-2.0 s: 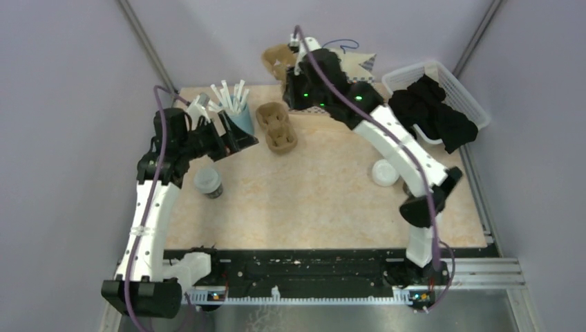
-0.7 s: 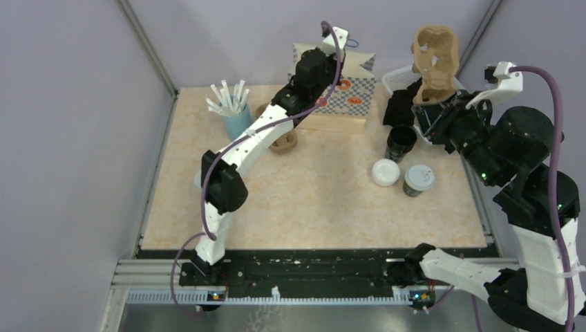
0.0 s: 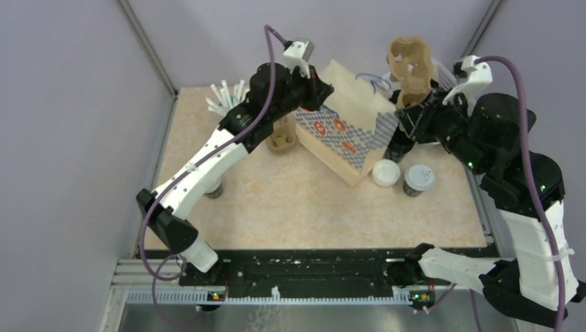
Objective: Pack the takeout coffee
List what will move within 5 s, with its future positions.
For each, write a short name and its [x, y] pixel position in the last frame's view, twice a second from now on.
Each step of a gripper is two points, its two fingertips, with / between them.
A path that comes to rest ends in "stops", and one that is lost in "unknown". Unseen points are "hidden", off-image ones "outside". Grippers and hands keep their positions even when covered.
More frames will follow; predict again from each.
brown cardboard cup carrier: [410, 72] [364, 89] [355, 95] [362, 85] [362, 97] [365, 113] [363, 117] [344, 113] [335, 110] [320, 104] [296, 91]
checkered paper bag: [345, 123] [334, 169] [327, 178] [325, 182] [321, 181] [318, 177] [319, 172] stops
white plastic lid: [385, 172] [390, 184] stops
robot's left gripper: [333, 88]/[333, 88] [312, 139]/[312, 139] [295, 151]/[299, 152] [282, 124]/[309, 127] [299, 141]/[307, 143] [314, 130]/[314, 130] [276, 88]/[300, 94] [292, 106]/[305, 106] [302, 108]/[302, 107] [271, 95]/[271, 95] [257, 94]/[257, 94]
robot's right gripper: [398, 110]/[402, 109] [352, 141]/[355, 139] [356, 140]/[359, 137] [365, 120]/[369, 119] [374, 128]/[377, 125] [378, 150]/[380, 146] [379, 143]/[380, 138] [359, 140]/[360, 135] [354, 143]/[355, 138] [344, 145]/[368, 126] [356, 77]/[359, 84]

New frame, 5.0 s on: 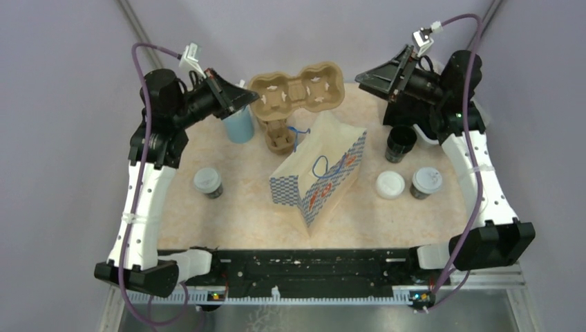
brown cardboard cup carrier: [296, 91] [299, 92] [300, 96] [313, 104] [345, 118] [349, 129] [341, 143] [332, 157] [327, 170] [329, 176] [327, 175]
checkered paper bag: [319, 172] [319, 172] [319, 172] [319, 172] [319, 172] [318, 171] [322, 169] [328, 168] [331, 167] [329, 167] [323, 165]
robot's left gripper: [257, 93]/[257, 93] [259, 94]/[259, 94] [261, 98]/[261, 98] [258, 114]/[266, 110] [277, 149]/[290, 153] [289, 154]/[295, 156] [298, 152]/[298, 152] [304, 148]/[304, 148] [307, 150]/[307, 150] [306, 151]/[306, 151] [299, 150]/[305, 153]
robot's right gripper: [356, 77]/[359, 84] [344, 87]/[343, 89] [342, 85]/[342, 86] [348, 88]/[348, 89] [386, 104]/[386, 103] [378, 116]/[379, 116] [367, 124]/[367, 124] [355, 134]/[355, 134] [338, 149]/[338, 149] [336, 136]/[358, 127] [366, 92]/[398, 87]

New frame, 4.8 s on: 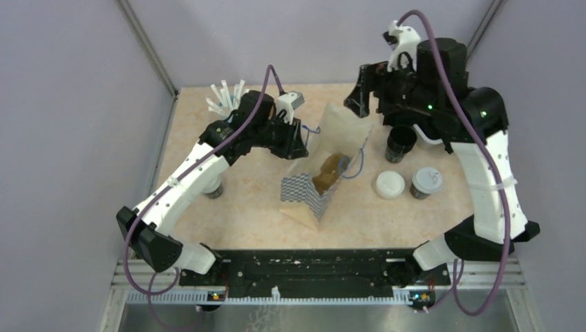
robot's left gripper: [303, 151]/[308, 153] [292, 151]/[302, 154] [286, 145]/[300, 149] stops
robot's right gripper: [345, 102]/[372, 93] [388, 105]/[422, 106] [411, 154]/[441, 167] [418, 177]/[446, 191] [418, 178]/[442, 188] [418, 178]/[442, 188] [417, 179]/[442, 189] [417, 179]/[443, 189] [417, 176]/[442, 185] stops

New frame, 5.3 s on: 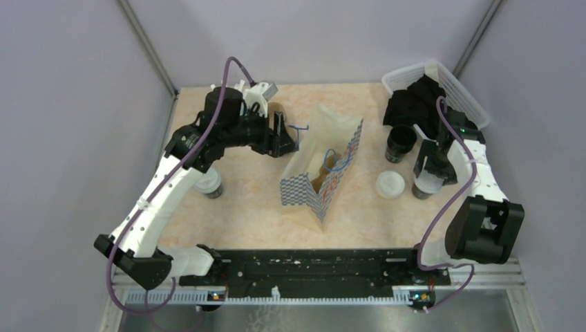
brown cardboard cup carrier: [326, 174] [326, 174] [326, 174] [326, 174] [318, 176] [300, 181] [293, 193] [292, 200] [292, 200] [292, 200] [289, 195]
checkered paper bag: [321, 166] [321, 166] [321, 166] [319, 166] [310, 167] [298, 175] [291, 193] [287, 201] [287, 201] [286, 201] [284, 196]
black coffee cup with white lid: [427, 183] [427, 172] [419, 140] [399, 125] [364, 115] [317, 120] [298, 137] [295, 143] [313, 142] [322, 143] [312, 143]
robot's left gripper: [282, 141]/[297, 146] [285, 125]/[303, 128] [300, 94]/[314, 98] [306, 112]/[316, 115] [298, 122]/[298, 122] [269, 129]/[269, 129] [253, 155]/[254, 154] [236, 138]/[262, 137] [272, 122]/[288, 133] [284, 138]/[291, 143] [283, 139]/[283, 139]
robot's right gripper: [420, 177]/[442, 184] [422, 166]/[444, 175] [419, 138]/[440, 147] [414, 119]/[434, 127] [368, 109]/[386, 114] [323, 116]/[342, 116] [305, 135]/[324, 133] [293, 145]/[312, 142] [321, 140]/[339, 136] [328, 144]/[347, 138] [320, 148]/[337, 139]

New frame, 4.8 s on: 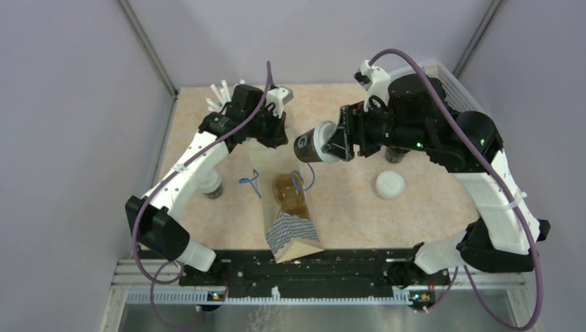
brown cardboard cup carrier: [291, 199] [285, 190] [288, 191] [298, 182] [308, 172] [314, 178] [316, 191] hidden hidden [307, 179] [307, 178]
checkered paper bag: [286, 201] [282, 188] [284, 187] [298, 178] [312, 169] [312, 176] [305, 191] [306, 189] [305, 188] stops
black coffee cup with white lid: [318, 143] [302, 146] [295, 154] [303, 153] [312, 152] hidden hidden hidden hidden hidden hidden
robot's left gripper: [287, 141]/[287, 141] [277, 132]/[277, 132] [270, 132]/[270, 132] [270, 118]/[270, 118] [282, 119]/[282, 119] [278, 131]/[278, 131] [273, 147]/[273, 147] [270, 146]/[270, 146] [264, 145]/[264, 145] stops
robot's right gripper: [325, 147]/[342, 139] [307, 148]/[322, 139] [298, 155]/[313, 146] [305, 154]/[321, 141] [314, 145]/[329, 131] [309, 170]/[322, 152] [299, 191]/[310, 171] [301, 197]/[311, 177] [285, 198]/[294, 179] [285, 200]/[293, 181] [293, 201]/[300, 183]

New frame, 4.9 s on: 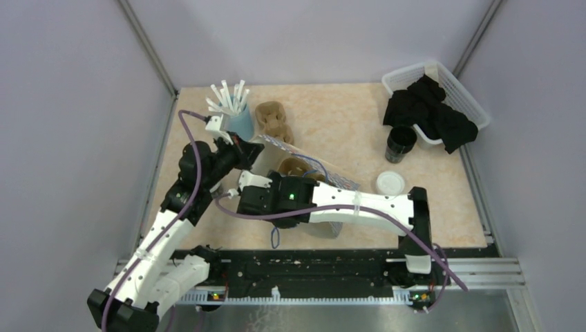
checkered paper bag: [302, 185] [304, 187] [304, 187] [303, 187] [304, 187] [304, 184] [306, 179] [305, 174] stops
robot's left gripper: [263, 144]/[263, 144] [265, 145]/[265, 145] [266, 145]/[266, 145] [266, 145]/[266, 145] [267, 146]/[267, 146] [268, 149]/[268, 149] [264, 151]/[264, 151] [265, 146]/[265, 146] [267, 140]/[267, 140] [264, 139]/[264, 139] [253, 137]/[275, 137]
robot's right gripper: [290, 201]/[297, 183] [307, 197]/[315, 180] [314, 198]/[321, 181] [317, 200]/[324, 183] [322, 201]/[328, 184] [323, 199]/[330, 183] [324, 200]/[330, 184] [324, 196]/[331, 181] [319, 195]/[326, 181] [315, 201]/[327, 178] [307, 190]/[322, 166]

